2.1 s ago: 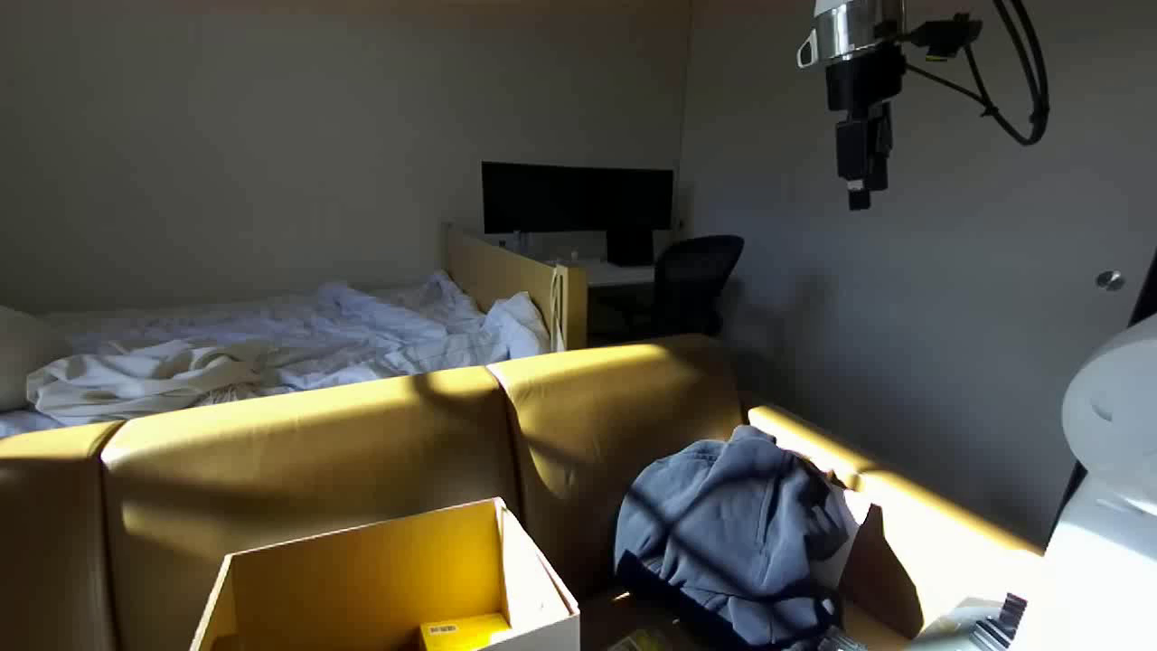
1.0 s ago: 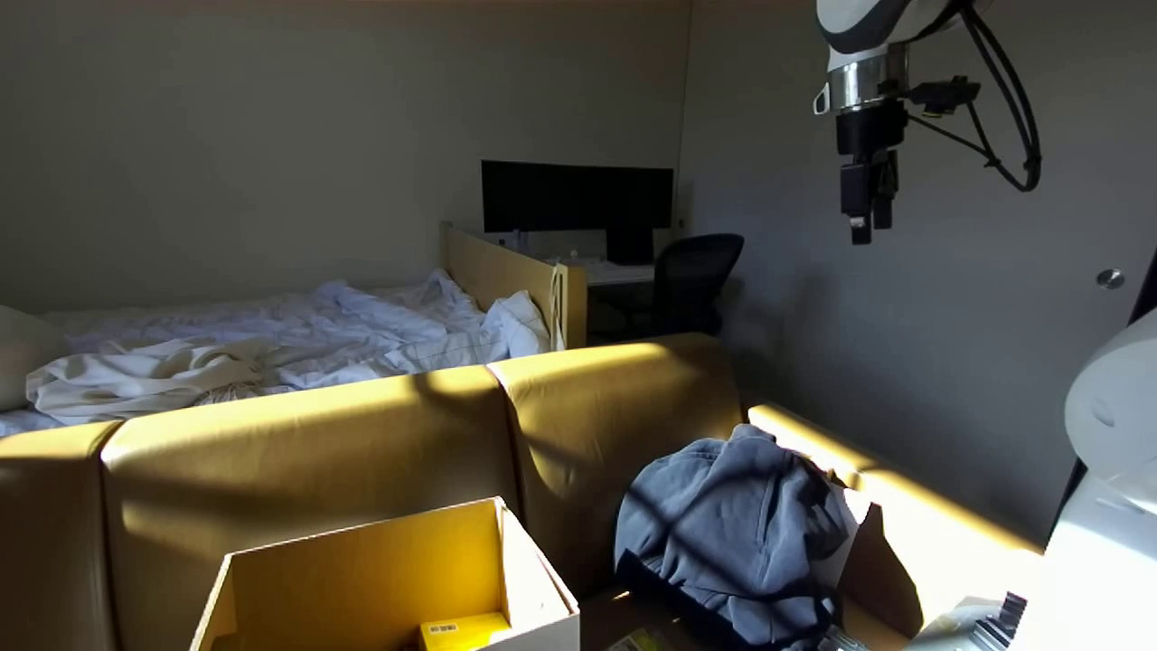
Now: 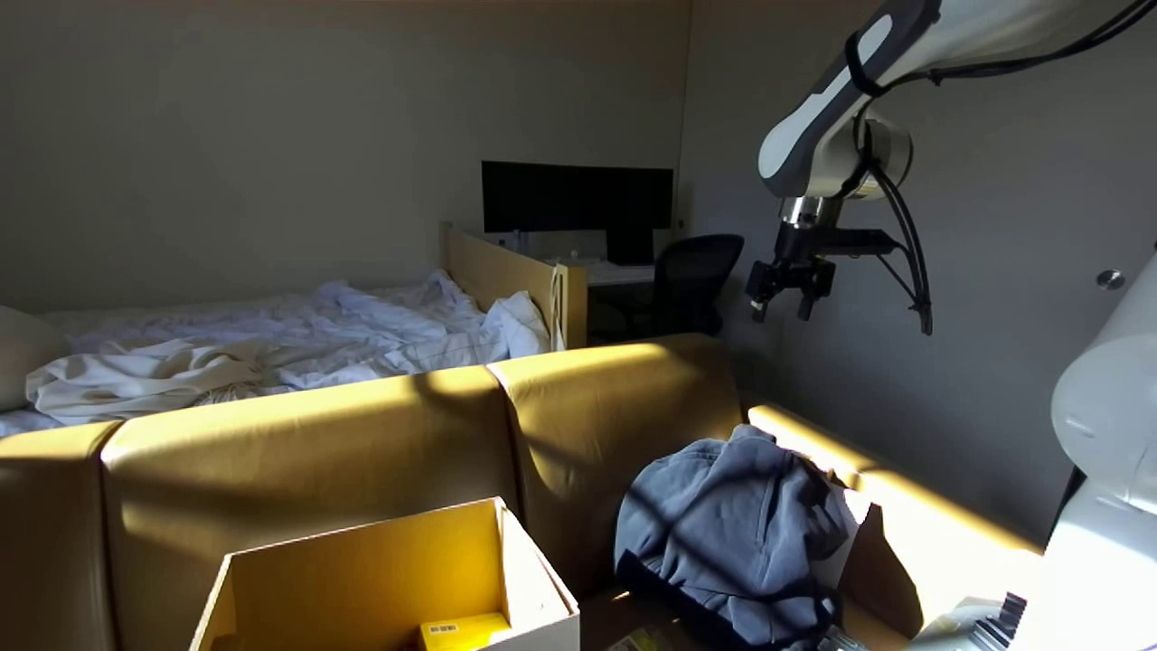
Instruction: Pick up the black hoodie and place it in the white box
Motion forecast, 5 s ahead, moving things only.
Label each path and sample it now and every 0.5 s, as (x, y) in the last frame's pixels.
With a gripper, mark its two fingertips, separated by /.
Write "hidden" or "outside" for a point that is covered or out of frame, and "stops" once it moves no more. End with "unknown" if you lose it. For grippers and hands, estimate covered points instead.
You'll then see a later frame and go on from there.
black hoodie: (730, 539) (730, 539) (730, 539) (730, 539) (730, 539) (729, 541) (724, 547) (713, 551) (699, 543) (683, 519) (666, 487)
gripper: (801, 320)/(759, 323) (807, 333)/(765, 336) (822, 383)/(786, 385) (817, 389)/(783, 392) (798, 431)/(767, 439) (775, 454)/(748, 464) (757, 484)/(738, 483) (735, 494)/(729, 492) (687, 462)/(683, 461) (647, 386)/(643, 386) (634, 287)/(628, 289)

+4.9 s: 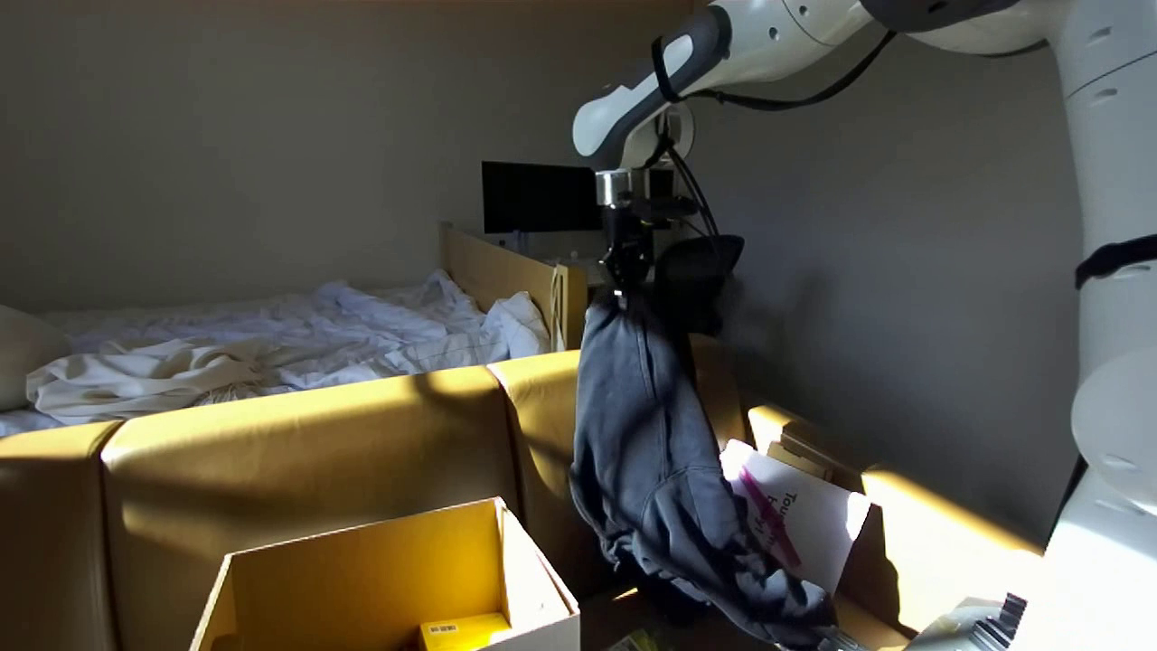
black hoodie: (667, 492) (662, 475) (598, 418) (505, 343) (494, 335) (511, 288) (561, 261) (516, 241) (495, 249) (358, 239) (253, 229)
gripper: (631, 308)/(626, 309) (636, 287)/(631, 289) (562, 222)/(556, 224) (467, 131)/(459, 133) (461, 134)/(453, 137) (498, 63)/(491, 68) outside outside outside outside outside

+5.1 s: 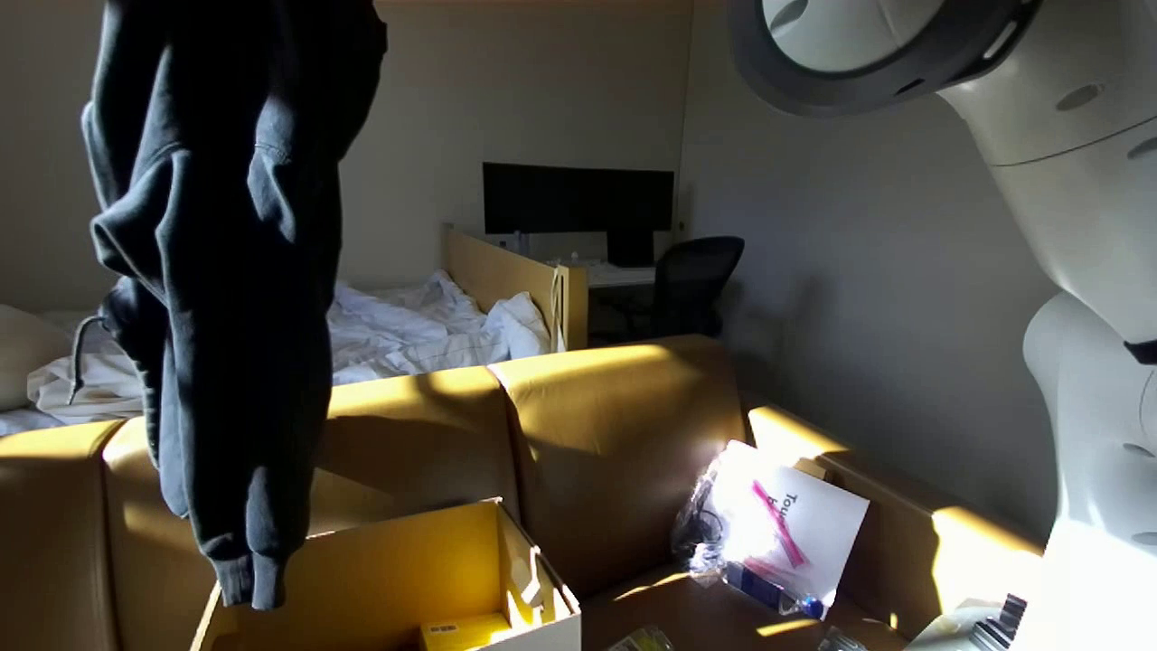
black hoodie: (228, 226) (246, 254) (264, 282) (278, 299) (280, 297) (294, 299) (331, 310) (368, 321) (314, 352) (386, 358) (405, 393)
gripper: outside outside outside outside outside outside outside outside (300, 34)/(291, 32) (377, 67)/(371, 65) (382, 108)/(376, 107)

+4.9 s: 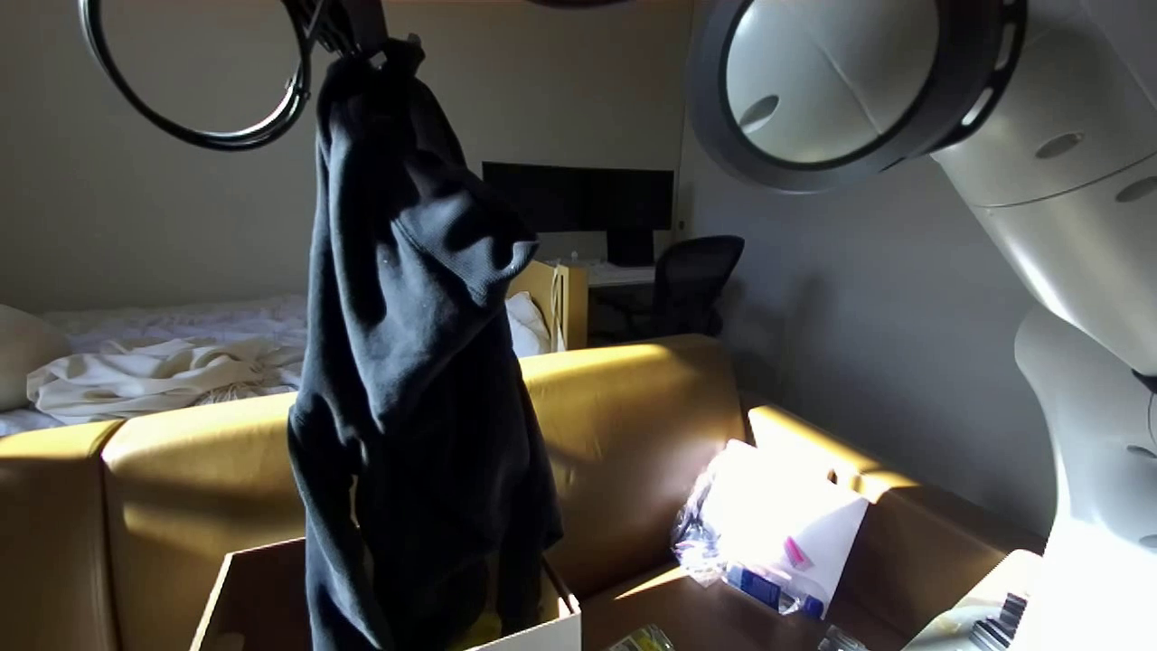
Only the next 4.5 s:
black hoodie: (418, 373) (372, 450) (348, 495) (337, 525) (333, 550) (350, 569) (366, 580) (368, 588) stops
gripper: (391, 91)/(385, 90) (332, 223)/(328, 220) (324, 294)/(322, 291) (309, 394)/(309, 391) (318, 415)/(319, 412) (358, 508)/(362, 504) (440, 539)/(444, 536) (369, 632)/(385, 623) (384, 530)/(413, 501) (379, 358)/(416, 340)

